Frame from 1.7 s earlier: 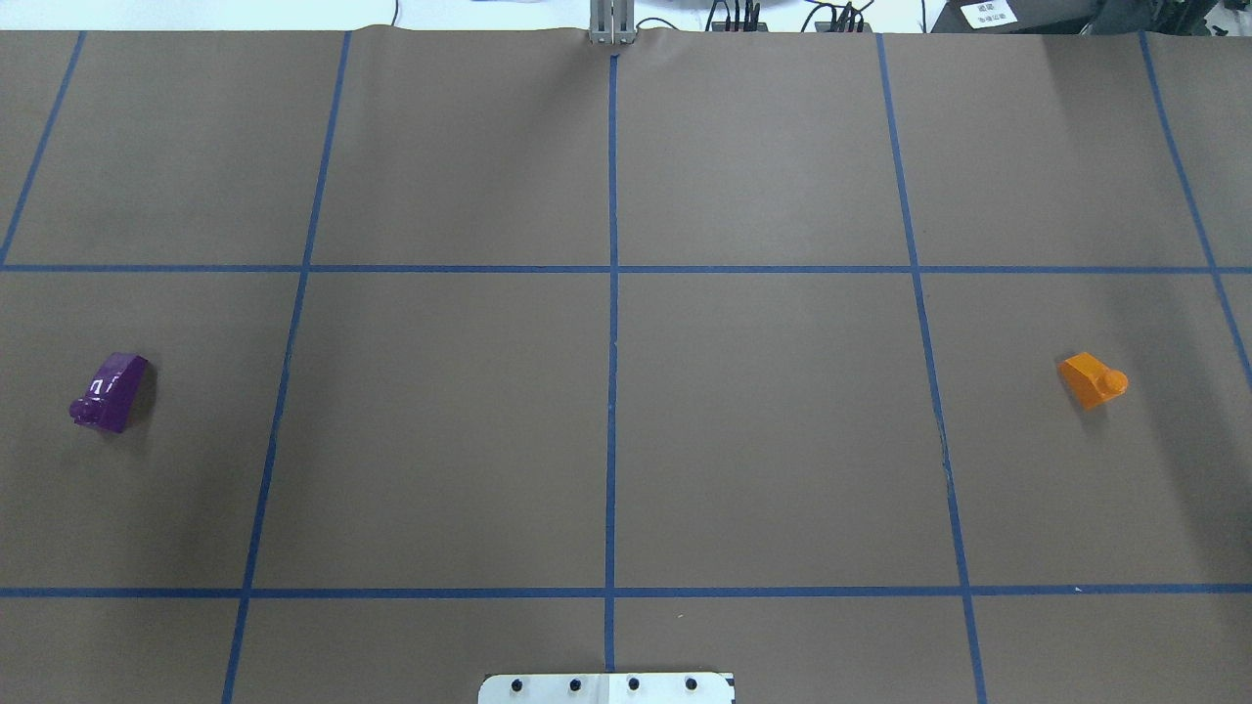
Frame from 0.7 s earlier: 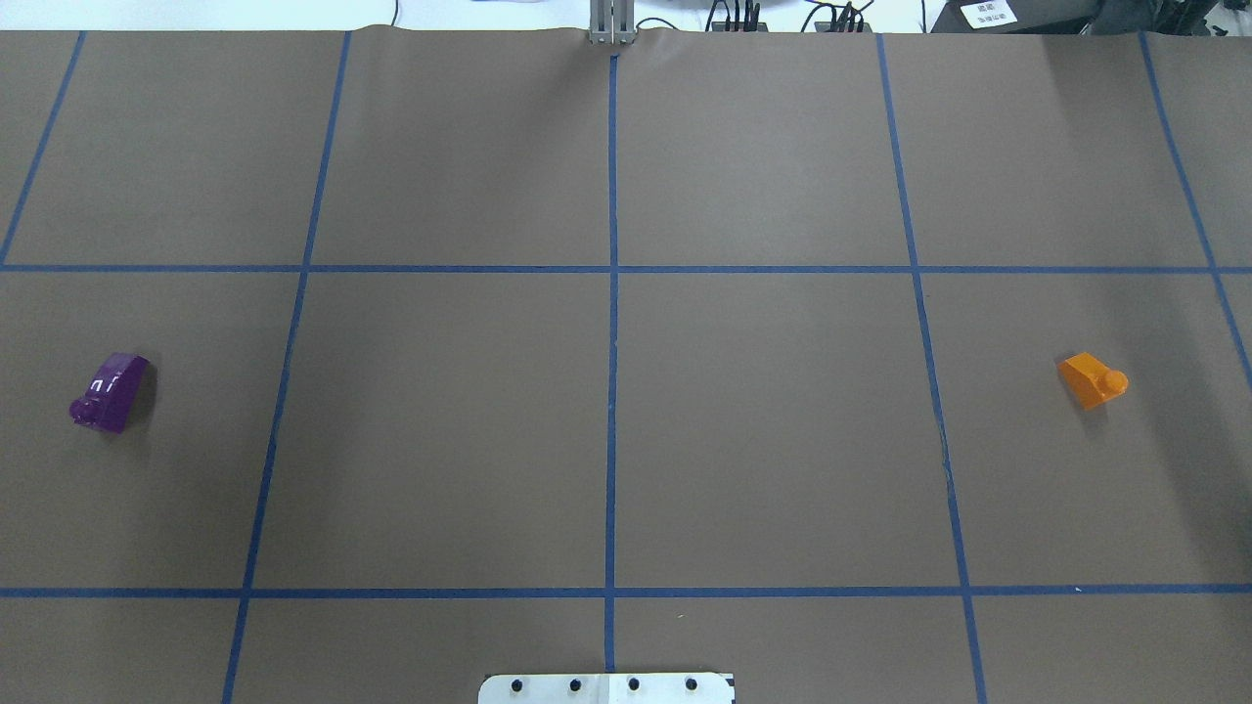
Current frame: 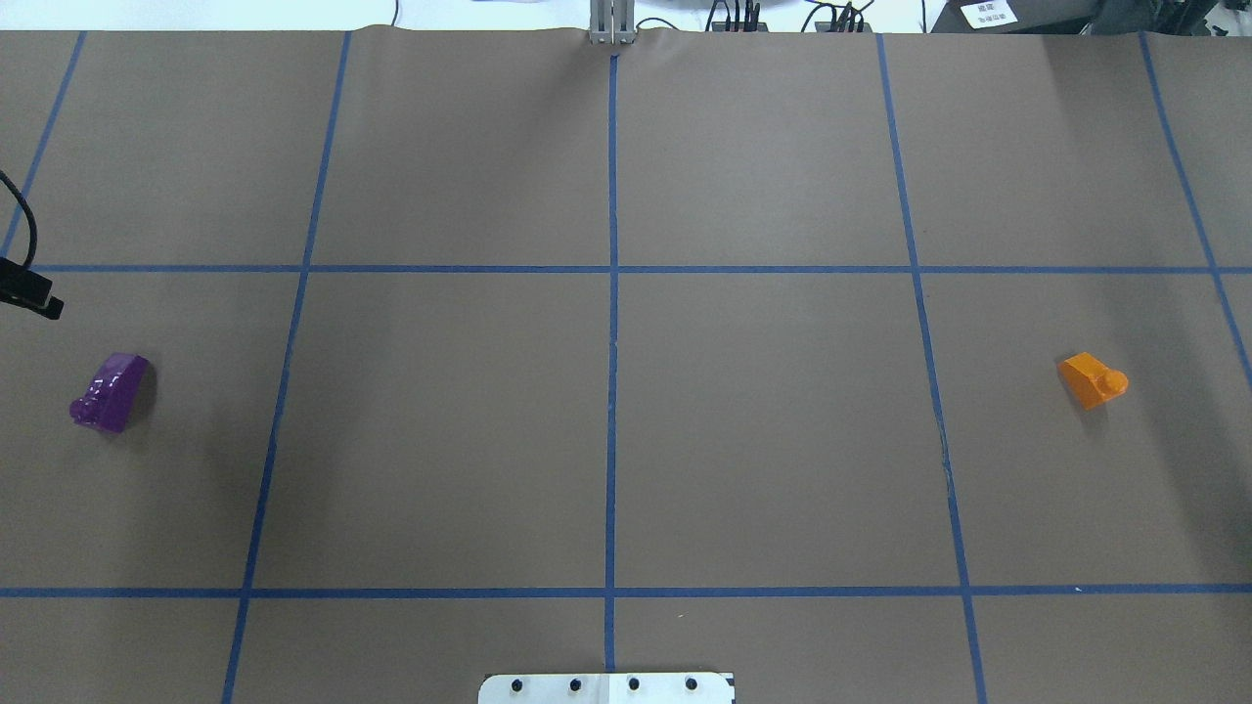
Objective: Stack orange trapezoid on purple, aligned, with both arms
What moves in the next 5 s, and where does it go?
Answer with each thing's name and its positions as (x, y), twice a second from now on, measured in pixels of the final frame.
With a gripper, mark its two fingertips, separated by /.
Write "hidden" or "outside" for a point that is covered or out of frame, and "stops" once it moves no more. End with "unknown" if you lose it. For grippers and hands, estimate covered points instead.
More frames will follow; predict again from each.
purple trapezoid block: (112, 393) (112, 393) (112, 393) (112, 390) (138, 359) (325, 295) (494, 253) (585, 278) (602, 304) (609, 308) (612, 311)
robot's left gripper: outside/(55, 311) (27, 377)/(101, 380) (54, 407)/(125, 413) (84, 416)/(116, 418) (119, 384)/(146, 386) (289, 288)/(317, 292) (488, 270)/(515, 278) (562, 297)/(587, 305) (581, 322)/(604, 332) (592, 330)/(615, 339) (584, 319)/(628, 338)

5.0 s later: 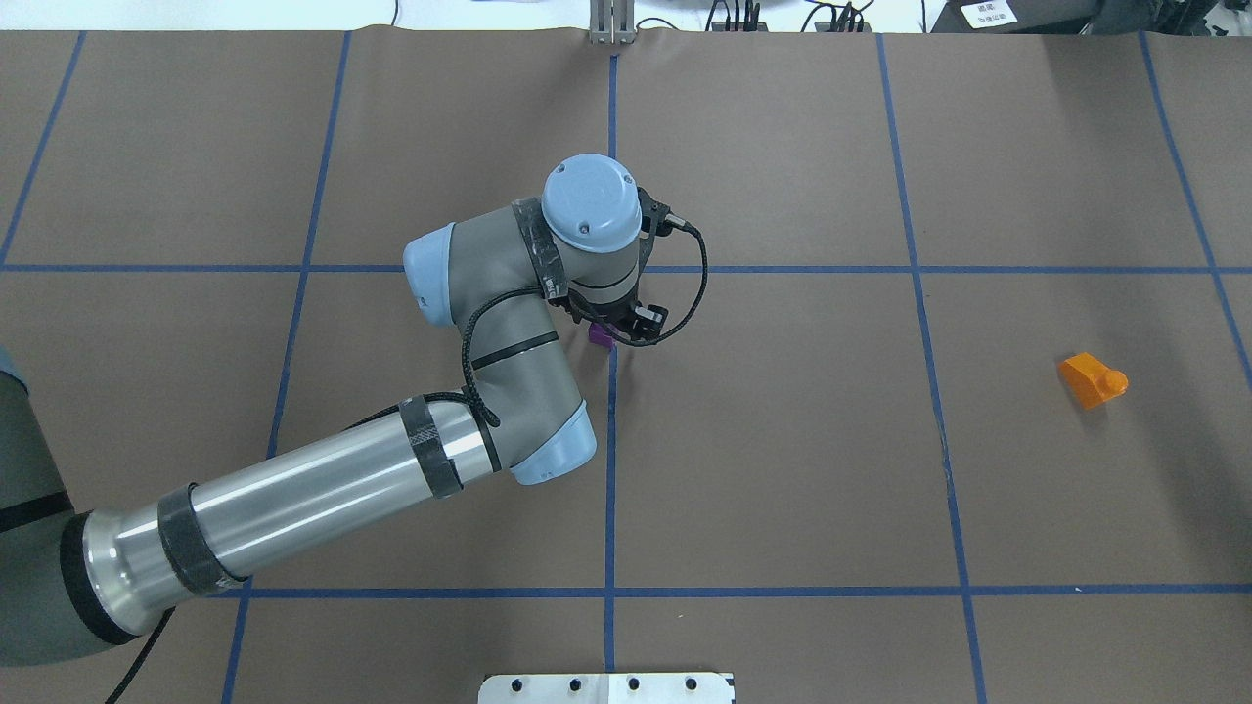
orange trapezoid block: (1092, 379) (1092, 379) (1092, 379) (1092, 379) (1092, 379) (1092, 379) (1084, 377) (1039, 328) (893, 279) (719, 271) (643, 282)
robot's left gripper: (583, 318)/(629, 337) (557, 269)/(622, 292) (510, 199)/(583, 217) (436, 179)/(511, 204) (419, 172)/(495, 197) (417, 172)/(493, 197) (417, 171)/(492, 196) (362, 153)/(437, 180) (221, 124)/(291, 161) (125, 112)/(193, 153) (104, 119)/(171, 161)
robot's right gripper: outside outside (1236, 295)/outside (1134, 370)/(1199, 353) (1077, 390)/(1137, 370) (1062, 393)/(1109, 380) (1066, 397)/(1088, 391) (1015, 350)/(1038, 347) (865, 276)/(892, 281) (693, 279)/(719, 291) (609, 288)/(634, 301)

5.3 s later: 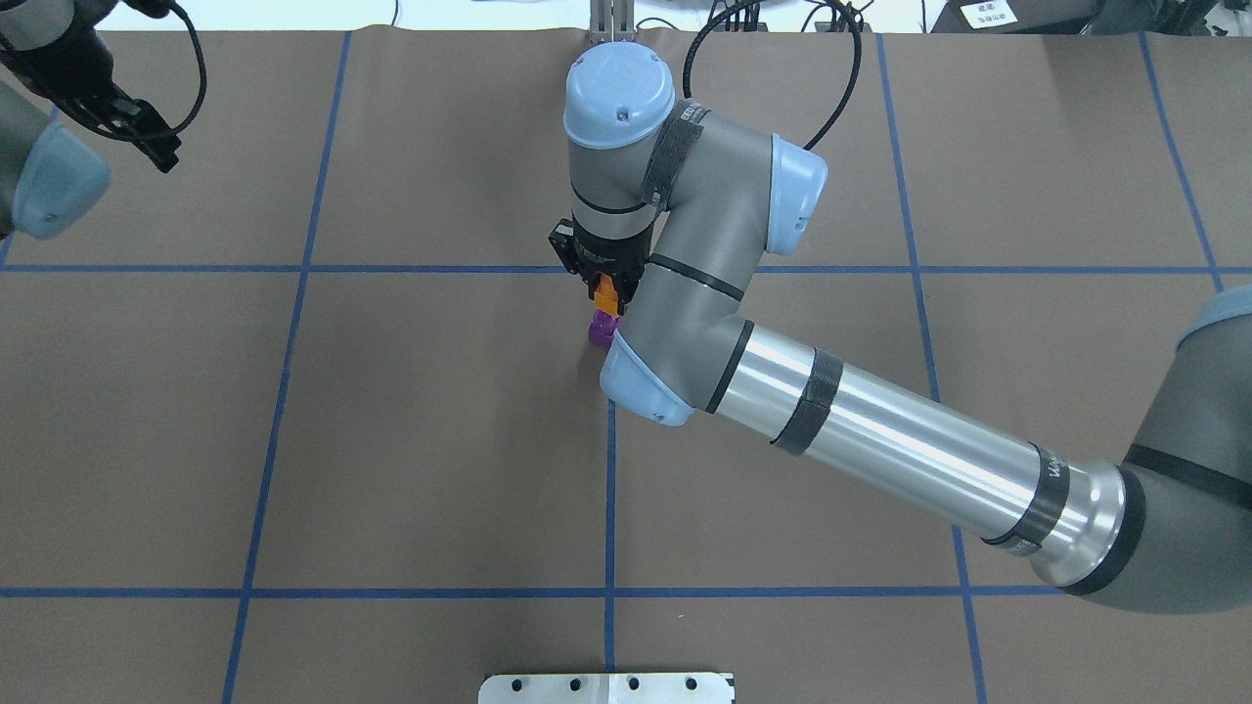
robot's left gripper: (100, 125)/(167, 166) (96, 133)/(163, 173) (95, 136)/(162, 176) (96, 136)/(162, 177) (98, 137)/(165, 177) (99, 138)/(166, 178) (100, 138)/(167, 178) (92, 131)/(157, 171) outside/(28, 165) outside outside
robot's right gripper: (595, 295)/(619, 307) (592, 304)/(616, 315) (588, 304)/(612, 315) (588, 309)/(612, 319) (592, 316)/(616, 326) (588, 315)/(612, 325) (573, 309)/(617, 327) (553, 256)/(624, 288) (718, 213)/(803, 232) (988, 198)/(1072, 196) (1192, 230)/outside

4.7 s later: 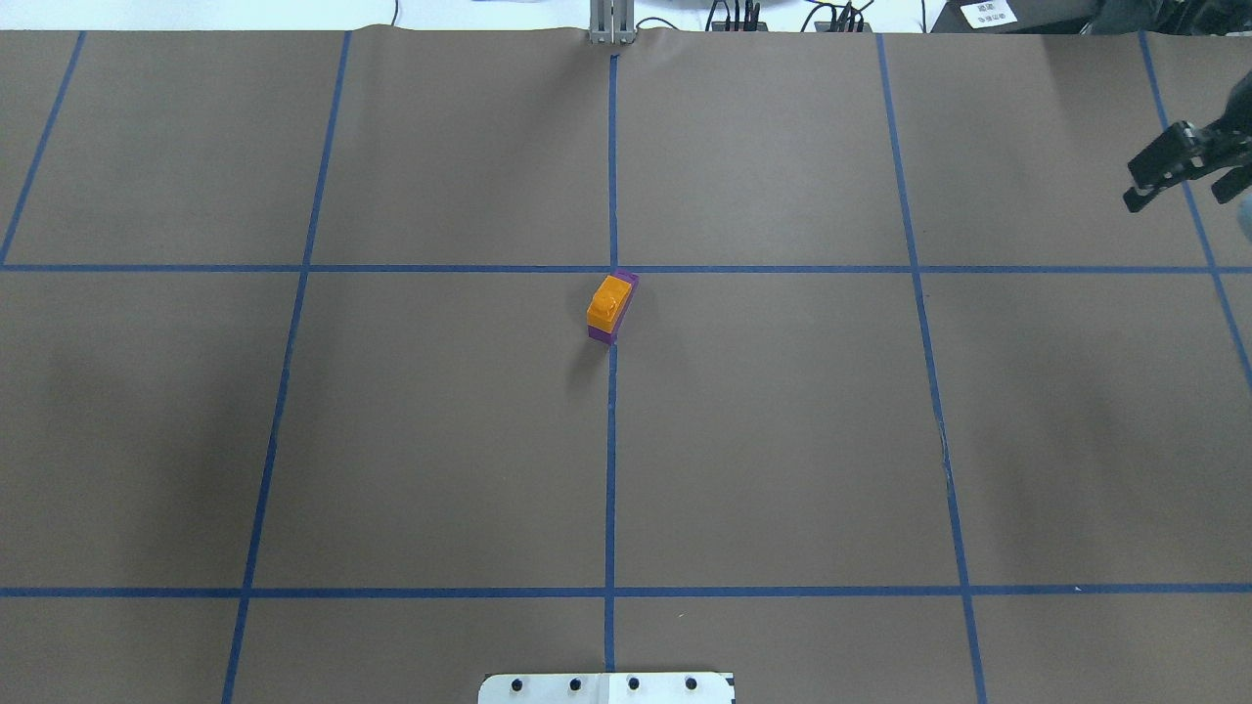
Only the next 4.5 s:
robot's right gripper: (1111, 209)/(1191, 200) outside outside outside outside stops

